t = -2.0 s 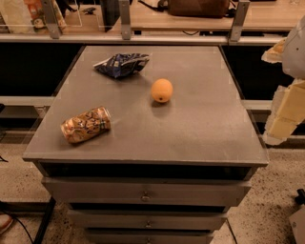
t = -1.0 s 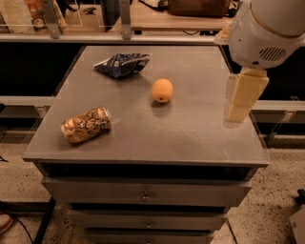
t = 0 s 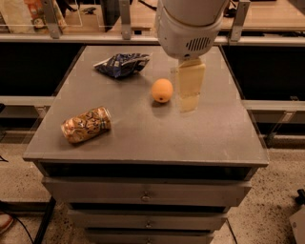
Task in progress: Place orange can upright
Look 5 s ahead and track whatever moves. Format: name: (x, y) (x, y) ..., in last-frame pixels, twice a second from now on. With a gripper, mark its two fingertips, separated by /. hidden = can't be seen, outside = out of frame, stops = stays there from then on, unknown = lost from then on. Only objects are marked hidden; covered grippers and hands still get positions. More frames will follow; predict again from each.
robot gripper: (188, 111)/(155, 32) (167, 123)/(140, 48) (145, 136)/(124, 64) (130, 142)/(108, 74) (117, 146)/(95, 80) (107, 148)/(86, 83) (99, 152)/(77, 87) (94, 155)/(73, 91) (86, 159)/(67, 95) (81, 159)/(64, 100) (81, 153)/(68, 108)

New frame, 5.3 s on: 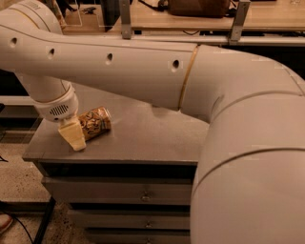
orange can: (86, 125) (88, 125) (87, 125) (87, 125) (89, 118) (93, 105) (100, 98) (104, 102) (105, 103) (105, 102) (108, 102)
robot gripper: (81, 149)/(70, 114) (82, 145)/(73, 118) (82, 146)/(73, 121) (81, 145)/(73, 120) (81, 138)/(75, 112) (83, 123)/(79, 98) (87, 114)/(85, 90) (91, 117)/(90, 91) (92, 117)/(91, 91) (92, 116)/(92, 89) (92, 113)/(94, 87)

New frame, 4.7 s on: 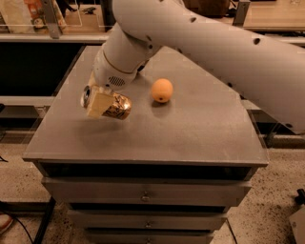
orange can: (106, 102) (109, 102) (113, 99) (108, 99) (105, 96) (98, 92) (91, 96) (83, 103) (80, 111) (80, 113) (81, 112)
robot gripper: (92, 115)/(93, 89) (92, 112)/(94, 87) (95, 105)/(98, 81) (90, 102)/(95, 80) (89, 96)/(94, 75) (83, 90)/(88, 70) (76, 95)/(82, 74) (68, 103)/(73, 82) (64, 111)/(69, 90) (65, 114)/(69, 92) (65, 114)/(69, 91)

